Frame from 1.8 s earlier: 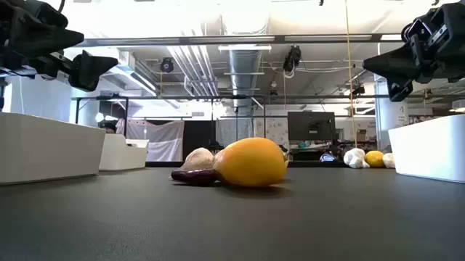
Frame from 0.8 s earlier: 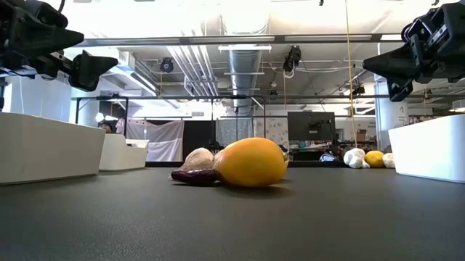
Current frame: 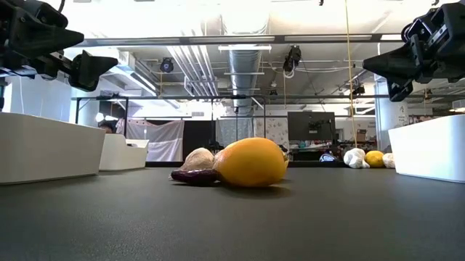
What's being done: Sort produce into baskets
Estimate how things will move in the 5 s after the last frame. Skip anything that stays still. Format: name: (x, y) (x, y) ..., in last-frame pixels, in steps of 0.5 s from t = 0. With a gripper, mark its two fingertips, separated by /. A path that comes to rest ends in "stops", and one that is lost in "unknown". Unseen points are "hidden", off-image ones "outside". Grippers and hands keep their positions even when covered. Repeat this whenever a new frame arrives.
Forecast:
dark red chili pepper: hidden hidden hidden hidden hidden hidden hidden (169, 108) (70, 70) hidden hidden
left gripper: (84, 36)/(118, 62) (98, 10)/(122, 48) (125, 0)/(138, 38) (186, 40)/(179, 70) (226, 101)/(196, 119) (218, 121)/(189, 132) (196, 117)/(178, 123) (174, 114)/(168, 114) (75, 93)/(69, 92) (59, 148)/(57, 145) (74, 134)/(78, 127)
right gripper: (363, 62)/(363, 67) (363, 62)/(363, 67) (363, 62)/(363, 67) (363, 62)/(363, 67) (363, 62)/(363, 67) (363, 62)/(363, 67) (363, 62)/(363, 67) (363, 62)/(363, 67) (362, 62)/(363, 66) (363, 51)/(363, 57) (367, 24)/(366, 29)

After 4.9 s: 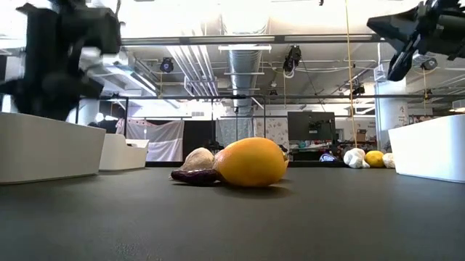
dark purple chili pepper: (196, 176) (196, 176) (196, 176) (198, 177) (106, 86) (33, 90) hidden hidden hidden hidden hidden
left gripper: (51, 139)/(60, 132) (165, 115)/(150, 105) (190, 176)/(179, 172) (211, 186)/(203, 180) (118, 94)/(113, 88) (36, 121)/(37, 115) (30, 140)/(36, 134) (32, 125)/(41, 117) outside outside outside
right gripper: (368, 20)/(367, 25) (365, 40)/(364, 45) (370, 38)/(371, 42) (368, 40)/(369, 44) (367, 41)/(368, 45) (356, 48)/(357, 52) (346, 32)/(345, 42) (343, 8)/(340, 25) (346, 6)/(340, 25) (351, 15)/(345, 29) (355, 27)/(355, 34)

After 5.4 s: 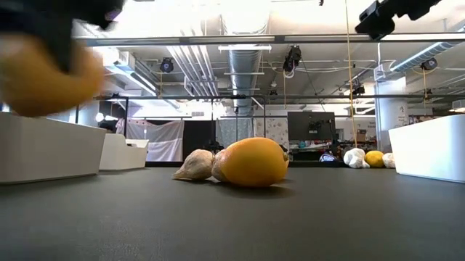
orange: (49, 75) (201, 127) hidden hidden hidden hidden (124, 124) hidden hidden hidden hidden
left gripper: (68, 74)/(44, 73) (212, 132)/(186, 125) (212, 143)/(187, 138) (213, 155)/(188, 152) (203, 161)/(180, 158) (155, 144)/(136, 138) (124, 141)/(108, 134) (120, 150)/(102, 146) (140, 122)/(121, 125) (175, 78)/(165, 95) (198, 71)/(189, 96)
right gripper: (359, 16)/(355, 30) (352, 25)/(350, 43) (347, 25)/(343, 42) (342, 24)/(337, 41) (338, 22)/(330, 40) (334, 17)/(324, 35) (329, 14)/(319, 33) (322, 8)/(315, 27) (321, 0)/(314, 16) (317, 28)/(307, 40) (302, 96)/(284, 101)

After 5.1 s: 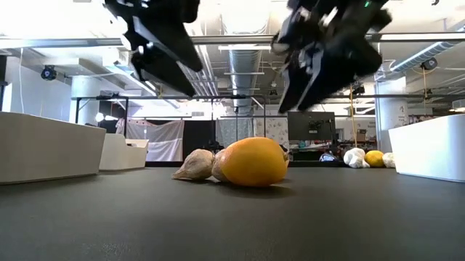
yellow lemon: (270, 162) hidden hidden (202, 144) (188, 156) (184, 159) (176, 160) (159, 160) (155, 153) (153, 138) (151, 122)
left gripper: (202, 70)/(194, 96) (174, 65)/(169, 91) (146, 60)/(144, 85) (133, 55)/(130, 77) (148, 91)/(142, 96) (170, 130)/(169, 124) (182, 157)/(191, 153) (178, 164)/(186, 160) (176, 152)/(180, 150) (166, 141)/(168, 137) (157, 129)/(156, 125)
right gripper: (299, 110)/(280, 113) (285, 135)/(269, 134) (270, 159)/(258, 154) (199, 155)/(198, 146) (203, 131)/(198, 126) (222, 88)/(213, 80) (241, 58)/(230, 45) (245, 57)/(240, 49) (247, 55)/(245, 51) (247, 57)/(245, 50) (246, 60)/(245, 50)

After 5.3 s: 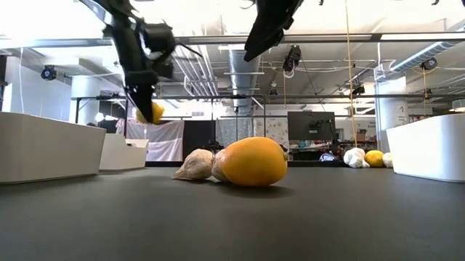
yellow-orange mango: (253, 162) (253, 162) (253, 162) (253, 162) (253, 162) (252, 158) (250, 151) (206, 138) (133, 120) (111, 129) hidden
left gripper: (151, 123)/(148, 117) (144, 112)/(142, 104) (137, 101)/(136, 91) (159, 58)/(170, 73) (230, 99)/(222, 88) (259, 132)/(242, 113) (260, 161)/(242, 144) (215, 157)/(196, 144) (140, 133)/(122, 122) (121, 140)/(102, 133) (129, 145)/(106, 144)
right gripper: (246, 61)/(245, 49) (252, 63)/(251, 54) (258, 65)/(257, 59) (287, 59)/(285, 55) (345, 20)/(338, 16) outside outside outside (282, 29)/(279, 25) (283, 36)/(280, 33) (304, 46)/(301, 43)

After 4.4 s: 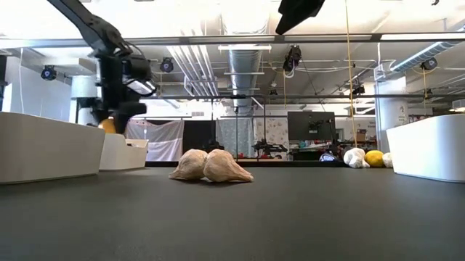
yellow-orange fruit: hidden hidden hidden hidden hidden hidden (262, 123) (242, 143) (229, 157) stops
left gripper: (120, 138)/(101, 131) (127, 144)/(105, 141) (151, 100)/(133, 106) (124, 18)/(141, 38) (116, 0)/(142, 28) (114, 0)/(137, 23) (128, 15)/(139, 42) (156, 56)/(161, 78) (192, 102)/(199, 112) (230, 145)/(238, 142) (211, 167)/(222, 159)
right gripper: (279, 34)/(276, 31) (300, 44)/(297, 41) (362, 36)/(359, 32) outside outside outside (265, 144)/(262, 132) (250, 153)/(247, 144) (265, 128)/(262, 116) (305, 75)/(304, 57) (310, 77)/(306, 60)

